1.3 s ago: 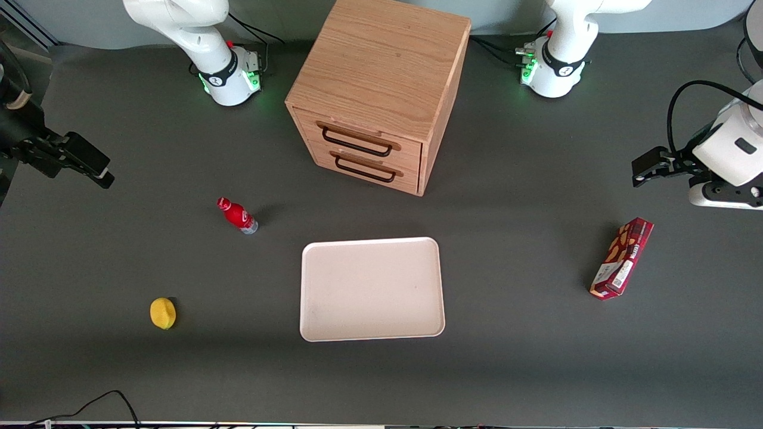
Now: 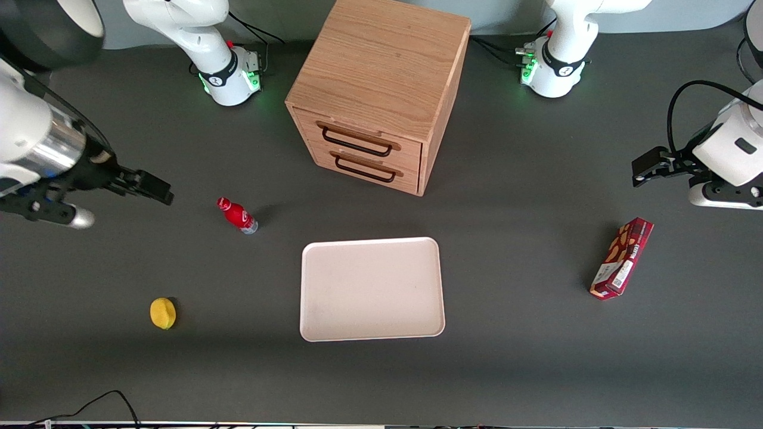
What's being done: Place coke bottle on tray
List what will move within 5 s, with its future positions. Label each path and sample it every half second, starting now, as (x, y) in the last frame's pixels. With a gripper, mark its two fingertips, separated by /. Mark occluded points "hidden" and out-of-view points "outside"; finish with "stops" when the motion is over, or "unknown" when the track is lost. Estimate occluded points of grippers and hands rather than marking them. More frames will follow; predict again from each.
red coke bottle: (238, 217) (238, 217) (239, 217) (240, 218) (242, 218) (243, 218) (255, 232) (267, 246) (280, 263) (295, 288) (309, 312)
gripper: (128, 191)/(170, 200) (187, 224)/(222, 232) (215, 218)/(245, 224) (208, 209)/(239, 216) (211, 202)/(241, 210) (224, 204)/(235, 207) (214, 205)/(224, 208) (191, 198)/(205, 198) (262, 255)/(275, 255) (287, 293)/(298, 295) (290, 300)/(301, 301)

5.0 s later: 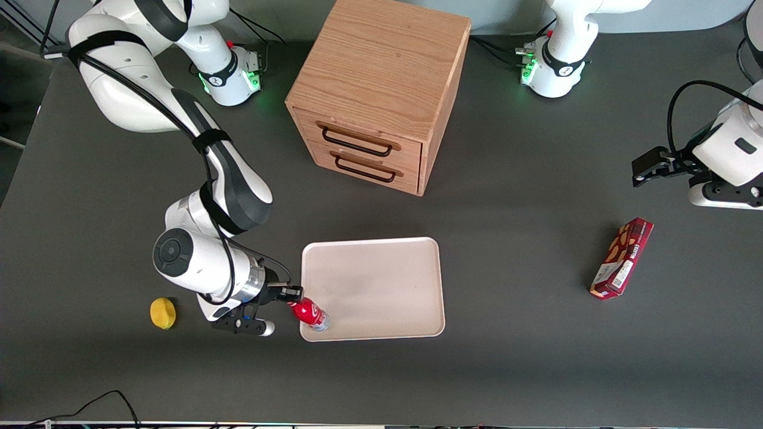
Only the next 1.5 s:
gripper: (290, 299)/(301, 300) (290, 303)/(301, 304) (276, 306)/(307, 311) (240, 283)/(279, 288)

